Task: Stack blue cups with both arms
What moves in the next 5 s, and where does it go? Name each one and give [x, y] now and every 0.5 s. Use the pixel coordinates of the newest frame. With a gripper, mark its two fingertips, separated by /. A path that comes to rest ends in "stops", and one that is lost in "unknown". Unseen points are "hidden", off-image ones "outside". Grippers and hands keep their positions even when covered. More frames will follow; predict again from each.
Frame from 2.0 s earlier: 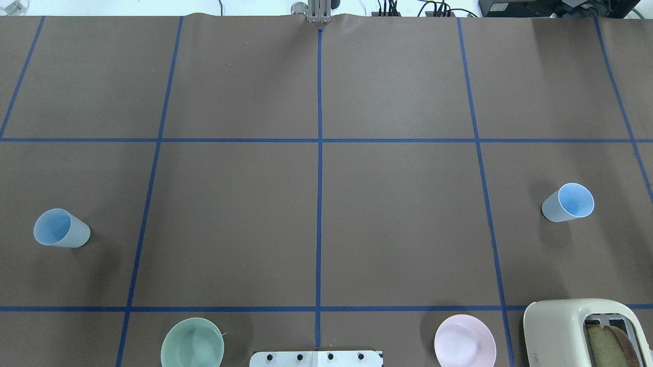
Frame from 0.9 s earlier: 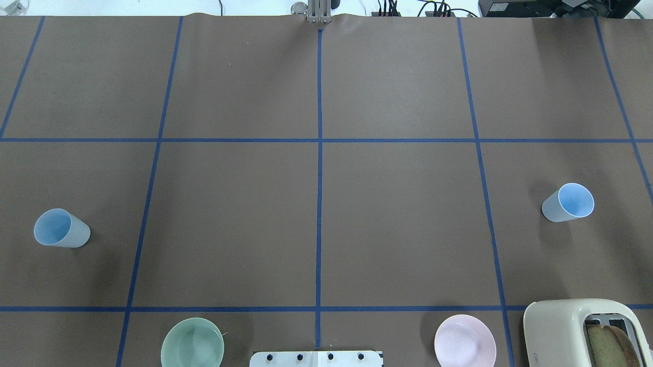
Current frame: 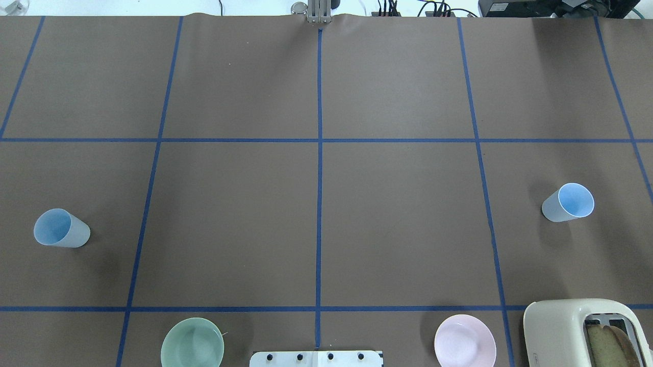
light blue cup: [61, 228] [61, 228] [61, 228] [61, 228] [62, 228] [76, 214] [125, 180] [201, 153] [265, 173] [323, 192] [323, 194]
robot's left gripper: outside outside outside/[21, 200] [22, 213]/[54, 222] [42, 225]/[53, 229] [51, 218]/[52, 218] [115, 170]/[116, 170] [236, 148]/[237, 148] [300, 175]/[301, 175] [310, 192]/[311, 192] [311, 197]/[312, 197]

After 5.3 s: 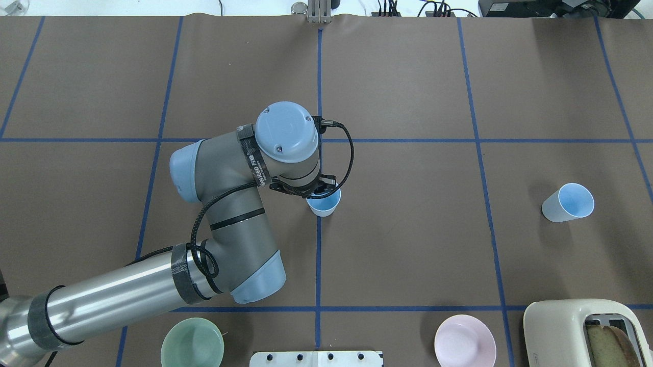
light blue cup: [568, 203] [568, 203] [568, 203] [568, 203] [568, 203] [568, 203] [568, 203] [568, 203] [567, 203] [559, 196] [529, 158]
robot's left gripper: [310, 198]/[313, 198] [292, 185]/[323, 187] [202, 140]/[245, 148] [40, 92]/[81, 108] outside outside outside outside outside outside outside
robot's right gripper: outside outside outside outside [622, 116]/outside [589, 153]/[625, 141] [575, 186]/[610, 173] [573, 193]/[601, 181] [582, 195]/[583, 195] [575, 193]/[576, 192] [545, 151]/[546, 150]

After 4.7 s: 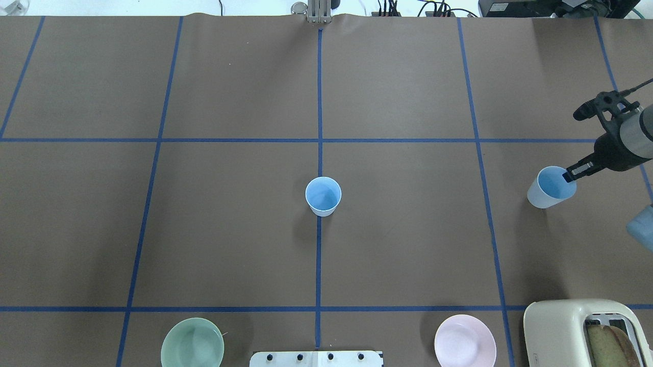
light blue cup: [552, 188] [499, 140] [396, 121] [328, 155] [315, 183] [319, 191] [322, 194] stops
robot's right gripper: [565, 179]/[566, 178] [522, 126]/[524, 126] [418, 115]/[420, 115] [341, 153]/[343, 153] [332, 176]/[334, 176] [337, 186]/[338, 186] [338, 189]/[341, 189] [325, 177]/[361, 175] [359, 129]/[403, 125] [477, 76]/[518, 65] [593, 91]/[632, 77]

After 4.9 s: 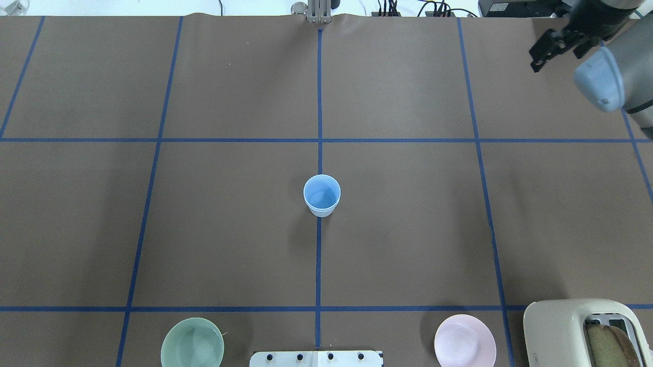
robot's right gripper: [566, 77]/[605, 63] [643, 128]/outside outside outside stops

